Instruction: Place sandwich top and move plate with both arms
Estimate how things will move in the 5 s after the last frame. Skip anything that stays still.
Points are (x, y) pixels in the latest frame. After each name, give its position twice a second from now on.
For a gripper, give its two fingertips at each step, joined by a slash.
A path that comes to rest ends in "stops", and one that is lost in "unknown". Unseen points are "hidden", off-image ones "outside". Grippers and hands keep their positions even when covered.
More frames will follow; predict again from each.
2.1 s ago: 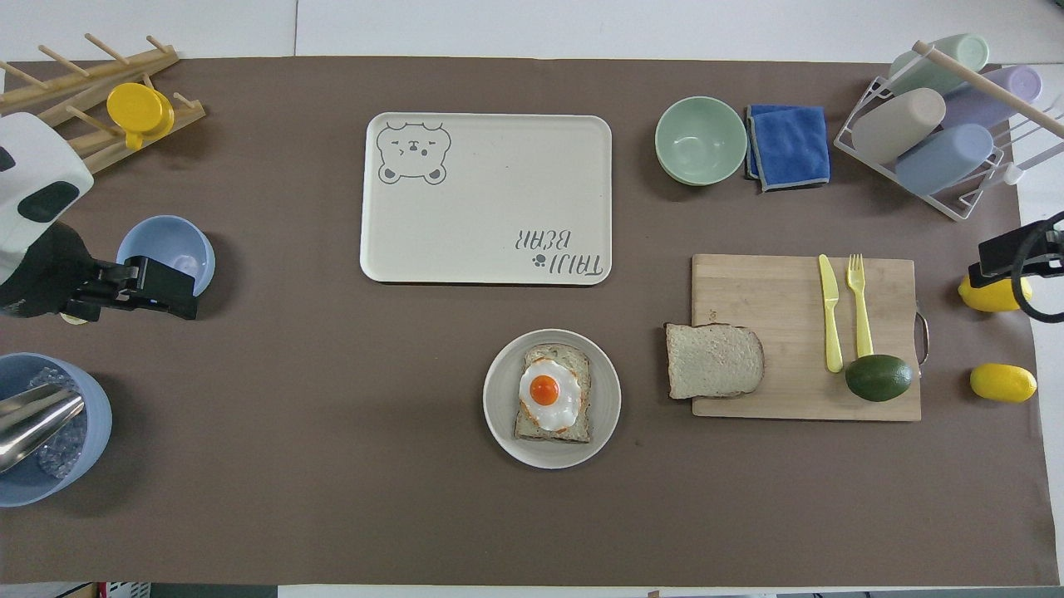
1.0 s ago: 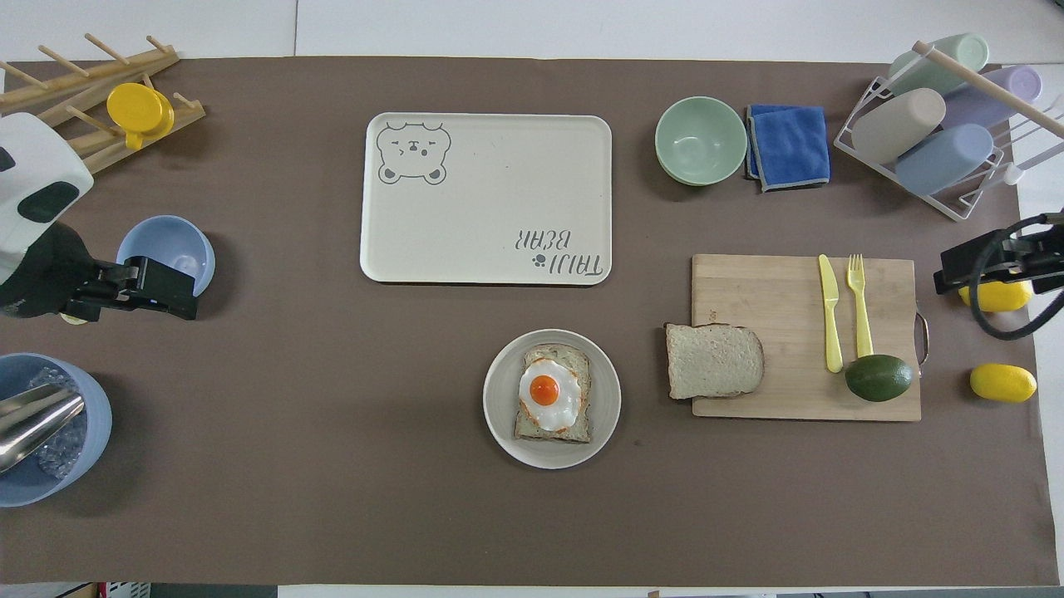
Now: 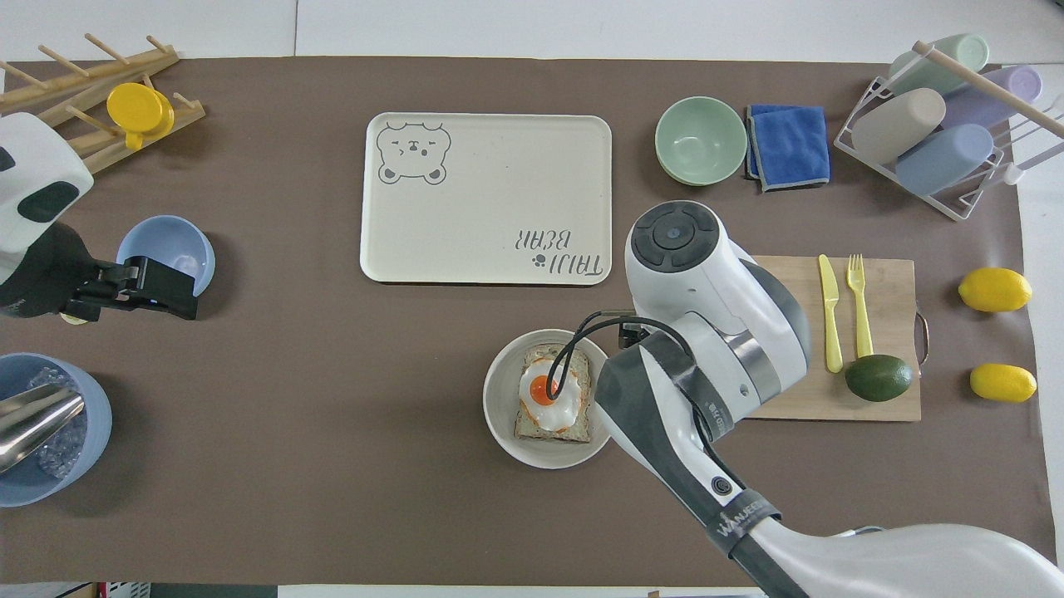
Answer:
robot's right gripper: (712, 355)/(650, 352) (708, 366)/(648, 365) (711, 370)/(654, 371) (695, 375)/(670, 376) (642, 374)/(641, 374) (630, 371)/(616, 373) (670, 366)/(627, 372) (696, 374)/(656, 382) (711, 371)/(670, 381) (698, 376)/(682, 380) (693, 368)/(688, 369)

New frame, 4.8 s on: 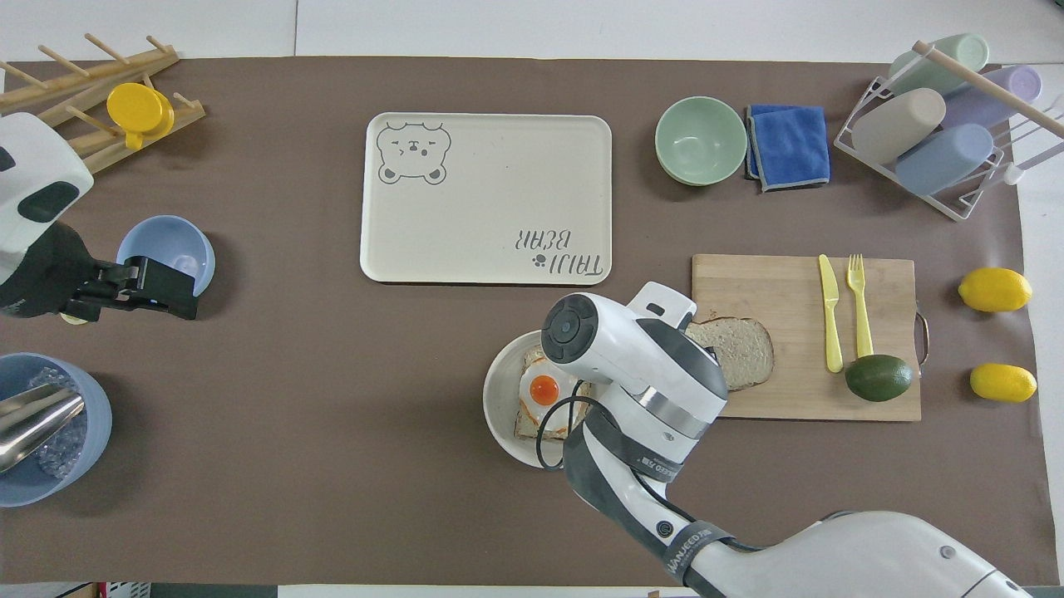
plain bread slice: (725, 355) (672, 346) (594, 372) (564, 385) stops
robot's left gripper: (187, 306)/(95, 310) (187, 306)/(95, 310) (187, 306)/(95, 310) (187, 306)/(95, 310) (187, 307)/(95, 310) (216, 299)/(128, 299) (396, 309)/(325, 309) (455, 326)/(395, 326) (482, 370)/(424, 372) (506, 400)/(454, 400) (505, 408)/(464, 408)
robot's right gripper: (696, 374)/(686, 376) (635, 367)/(630, 369) (538, 405)/(533, 406) (529, 402)/(505, 404) (669, 322)/(589, 322) (967, 288)/(871, 282) (1010, 285)/(916, 281) (1009, 283)/(916, 280) (1018, 293)/(924, 293) (1031, 284)/(936, 285) (1044, 282)/(948, 281)

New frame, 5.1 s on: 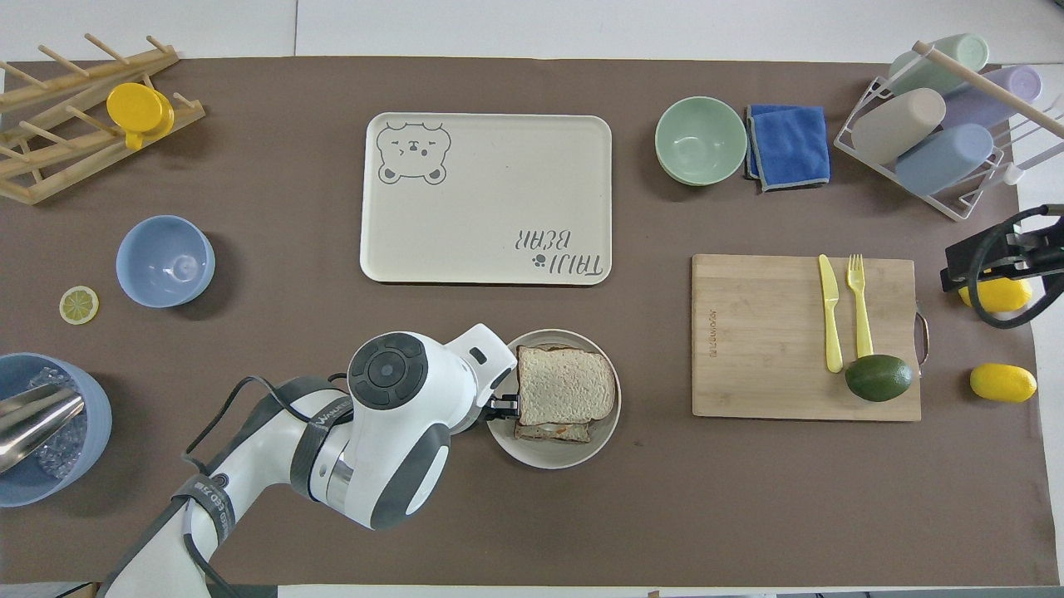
plain bread slice: (565, 385) (565, 385) (565, 385) (566, 388) (569, 397) (562, 383) (527, 312) (514, 221) (504, 178) (498, 170) (497, 173)
round white plate: (552, 399) (552, 399) (552, 399) (552, 400) (554, 407) (547, 394) (512, 329) (500, 240) (493, 197) stops
bread slice with fried egg: (554, 394) (554, 394) (554, 394) (554, 396) (557, 404) (550, 391) (515, 326) (504, 235) (497, 193) stops
robot's left gripper: (504, 408)/(467, 408) (497, 408)/(475, 408) (497, 407)/(478, 407) (494, 407)/(482, 407) (490, 405)/(487, 405) (473, 382)/(471, 383) (429, 294)/(426, 295) (430, 225)/(427, 226) (423, 196)/(421, 196) (424, 202)/(422, 203) (428, 197)/(406, 206)

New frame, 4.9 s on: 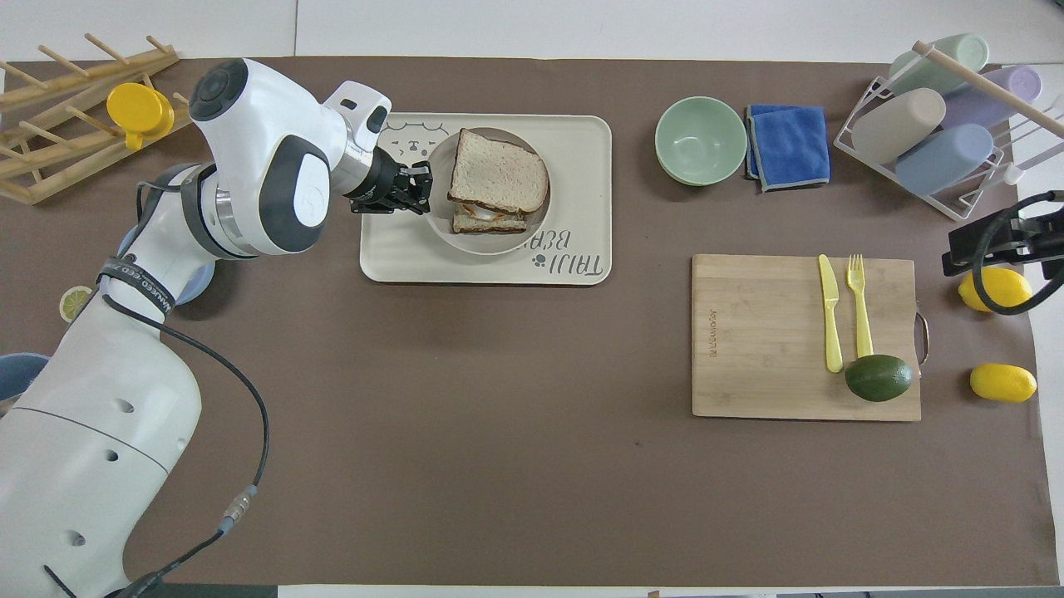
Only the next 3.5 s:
robot's left gripper: (427, 200)/(415, 205) (393, 165)/(338, 184) (267, 186)/(188, 202) (192, 290)/(99, 294) (187, 339)/(97, 336) (167, 304)/(71, 300) (162, 301)/(65, 302) (156, 294)/(62, 300)

